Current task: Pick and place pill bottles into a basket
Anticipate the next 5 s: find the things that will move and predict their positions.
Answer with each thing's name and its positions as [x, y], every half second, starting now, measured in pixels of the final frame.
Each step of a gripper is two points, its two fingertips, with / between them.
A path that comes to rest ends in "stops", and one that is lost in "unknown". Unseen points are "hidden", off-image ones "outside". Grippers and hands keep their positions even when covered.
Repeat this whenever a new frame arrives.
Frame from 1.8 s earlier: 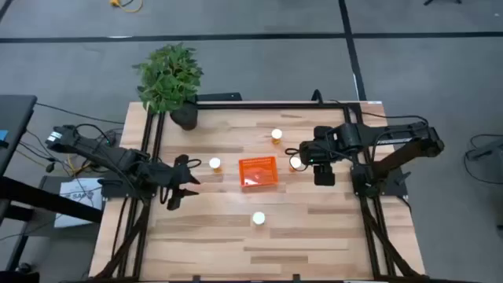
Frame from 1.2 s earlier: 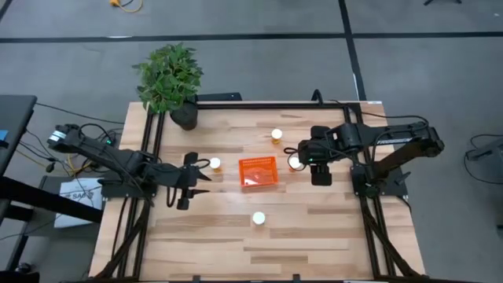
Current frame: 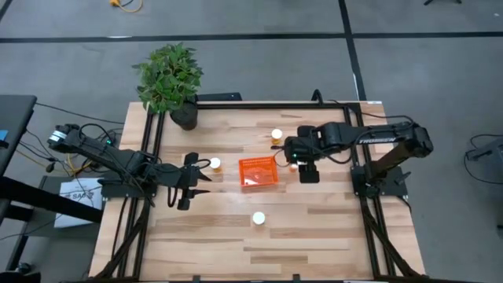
robot's left gripper: [212, 182]/[211, 191] [212, 182]/[211, 191] [212, 182]/[211, 191] [212, 182]/[211, 191] [212, 182]/[211, 192] [212, 182]/[211, 192] [211, 182]/[210, 192] [209, 183]/[208, 193] [207, 186]/[205, 196] [206, 189]/[204, 199] [206, 191]/[203, 200]
robot's right gripper: [300, 165]/[299, 151] [297, 167]/[295, 152] [296, 172]/[295, 158] [296, 170]/[294, 157] [295, 171]/[293, 158] [295, 171]/[293, 158] [299, 169]/[302, 157] [285, 165]/[298, 162] [286, 173]/[299, 170] stops

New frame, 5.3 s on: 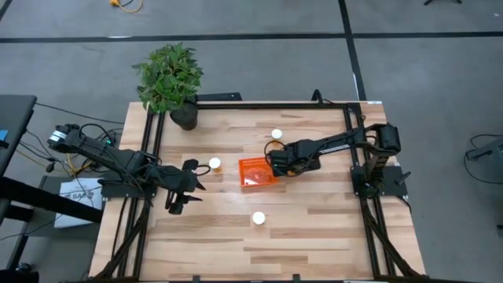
orange pill bottle with white cap: [295, 164] [295, 164] hidden hidden hidden hidden [281, 149] [280, 137] [265, 136] [256, 141] [255, 148]
robot's left gripper: [206, 191]/[203, 200] [206, 191]/[203, 200] [206, 191]/[203, 200] [206, 191]/[203, 200] [206, 190]/[203, 199] [207, 189]/[204, 199] [209, 188]/[207, 198] [216, 178]/[216, 188] [222, 168]/[221, 178] [235, 155]/[234, 166] [246, 147]/[246, 158]
robot's right gripper: [287, 170]/[300, 168] [287, 169]/[300, 167] [289, 169]/[297, 167] [289, 171]/[298, 169] [292, 174]/[300, 171] [291, 172]/[299, 168] [287, 161]/[294, 156] [279, 145]/[285, 138] [261, 145]/[264, 135] [253, 149]/[255, 137] [252, 158]/[254, 145]

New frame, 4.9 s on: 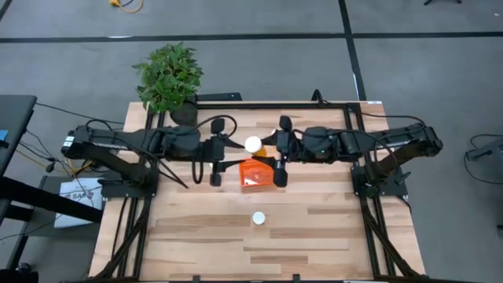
robot's left gripper: [246, 149]/[246, 160] [247, 141]/[247, 158] [252, 140]/[251, 159] [260, 142]/[259, 162] [261, 142]/[260, 162] [259, 138]/[258, 159] [259, 137]/[258, 158] stops

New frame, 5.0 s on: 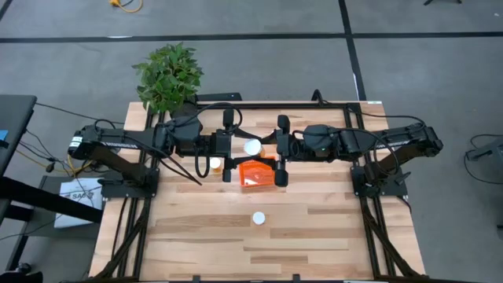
orange pill bottle with white cap: [255, 149] [255, 149] [254, 149] [254, 148] [252, 146] [254, 153] [256, 161] [254, 169] [248, 170] [242, 161] [245, 161]
robot's left gripper: [261, 139]/[261, 155] [261, 139]/[261, 155] [261, 139]/[261, 154] [261, 139]/[261, 154] [260, 137]/[260, 152] [263, 141]/[263, 155] [265, 151]/[264, 164] [263, 166]/[262, 178] [251, 164]/[251, 175] [247, 151]/[248, 161] [252, 152]/[252, 162]
robot's right gripper: [251, 157]/[252, 144] [251, 157]/[252, 144] [252, 160]/[253, 143] [265, 150]/[267, 135] [297, 147]/[300, 134] [307, 139]/[309, 126] [309, 138]/[312, 126] [313, 137]/[316, 125] [310, 137]/[313, 125] [305, 132]/[310, 121] [303, 137]/[308, 126]

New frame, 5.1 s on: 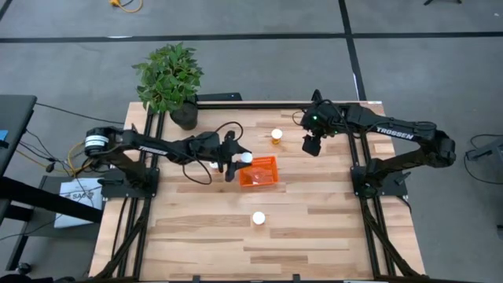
robot's left gripper: [252, 154]/[253, 164] [253, 156]/[253, 166] [250, 155]/[251, 165] [250, 155]/[251, 165] [254, 158]/[255, 167] [252, 157]/[253, 166] [252, 157]/[253, 166] [251, 156]/[253, 167] [253, 154]/[254, 166] [247, 145]/[249, 157] [232, 129]/[235, 142]
robot's right gripper: [304, 138]/[308, 127] [303, 137]/[308, 127] [303, 137]/[308, 126] [303, 137]/[308, 126] [304, 137]/[307, 126] [304, 137]/[307, 126] [304, 137]/[307, 126] [304, 137]/[307, 126] [304, 137]/[307, 126] [302, 139]/[306, 129] [293, 141]/[295, 129]

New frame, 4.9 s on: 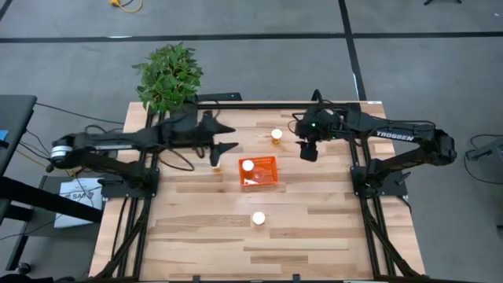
robot's left gripper: [236, 130]/[239, 143] [222, 127]/[227, 138] [225, 135]/[228, 147] [223, 131]/[227, 143] stops
robot's right gripper: [296, 142]/[298, 130] [289, 130]/[294, 118] [285, 126]/[292, 117] [282, 129]/[284, 118] [279, 140]/[279, 126] [279, 140]/[279, 126] [278, 140]/[277, 126] [279, 142]/[277, 128] stops

